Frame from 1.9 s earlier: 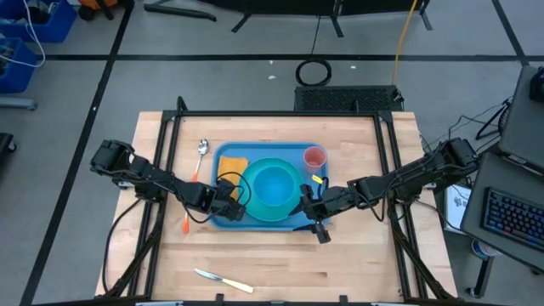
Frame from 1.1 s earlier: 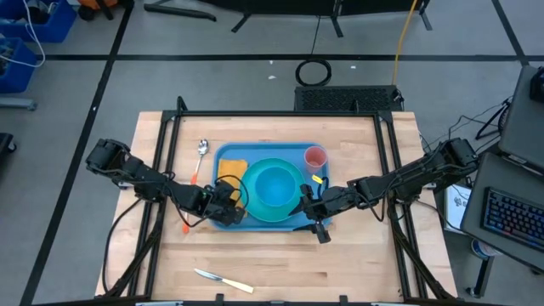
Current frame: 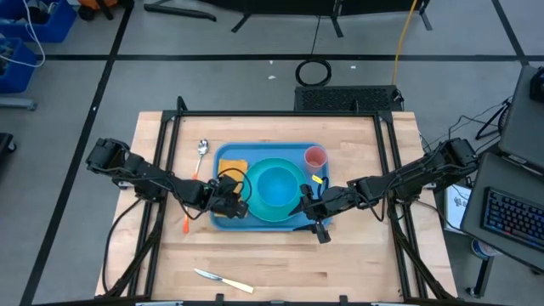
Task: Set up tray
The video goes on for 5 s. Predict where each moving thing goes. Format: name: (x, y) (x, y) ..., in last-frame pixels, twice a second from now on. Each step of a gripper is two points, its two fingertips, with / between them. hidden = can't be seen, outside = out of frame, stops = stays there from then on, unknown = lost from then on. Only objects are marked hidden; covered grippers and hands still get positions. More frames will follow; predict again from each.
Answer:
robot's left gripper: (241, 195)/(241, 195) (242, 197)/(242, 197) (220, 182)/(220, 182) (209, 186)/(209, 186) (194, 192)/(202, 194) (183, 200)/(194, 201) (187, 204)/(198, 205) (183, 205)/(193, 205) (187, 205)/(188, 205) (191, 204)/(192, 204) (194, 203)/(194, 203)

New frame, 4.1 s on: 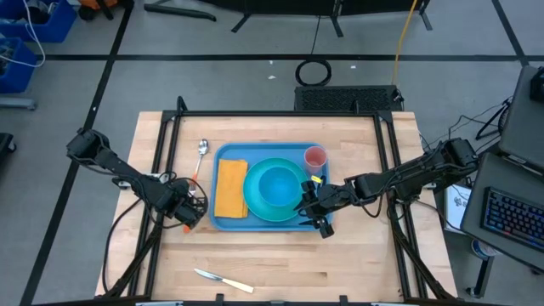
orange-handled fork: (190, 207) (191, 207) (192, 207) (194, 207) (194, 207) (194, 207) (195, 207) (198, 205) (202, 204) (207, 199) (214, 190)
robot's left gripper: (188, 204)/(189, 204) (192, 203)/(192, 203) (196, 202)/(196, 202) (195, 199)/(196, 199) (191, 199)/(201, 200) (193, 202)/(202, 203) (193, 203)/(200, 204) (196, 203)/(197, 203) (201, 202)/(201, 203) (210, 196)/(210, 196) (217, 185)/(218, 185)

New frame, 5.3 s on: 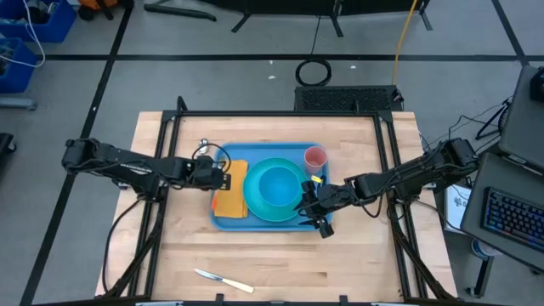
robot's left gripper: (218, 181)/(218, 181) (222, 184)/(222, 184) (222, 185)/(223, 185) (221, 186)/(221, 186) (221, 188)/(223, 188) (222, 189)/(225, 190) (222, 189)/(225, 189) (222, 190)/(225, 190) (220, 190)/(227, 191) (219, 186)/(225, 187) (208, 175)/(214, 176)

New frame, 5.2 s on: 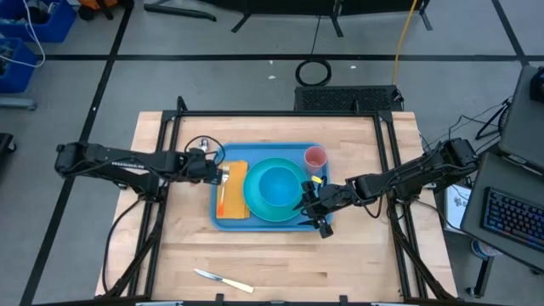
orange-handled spoon: (199, 162) (199, 162) (199, 162) (199, 162) (199, 162) (199, 162) (202, 162) (207, 164) (221, 174) (232, 184) (233, 188)
robot's left gripper: (205, 172)/(211, 173) (197, 160)/(203, 161) (196, 160)/(203, 160) (195, 160)/(201, 161) (195, 162)/(201, 163) (196, 163)/(201, 163) (200, 163)/(201, 163) (205, 162)/(205, 162) (225, 172)/(225, 172) (232, 183)/(232, 183) (234, 187)/(234, 187)

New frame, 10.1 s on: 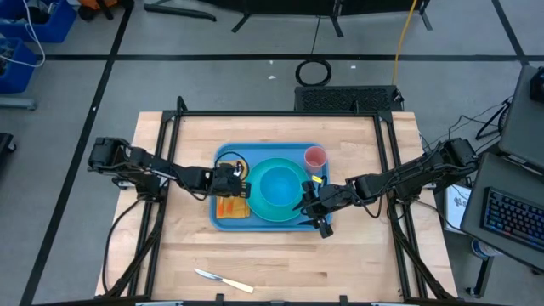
robot's left gripper: (241, 187)/(242, 187) (236, 182)/(237, 182) (246, 181)/(246, 181) (232, 182)/(239, 184) (230, 186)/(237, 188) (233, 184)/(237, 186) (235, 186)/(238, 187) (235, 186)/(236, 187) (235, 186)/(236, 187) (234, 186)/(235, 186) (231, 187)/(232, 188)

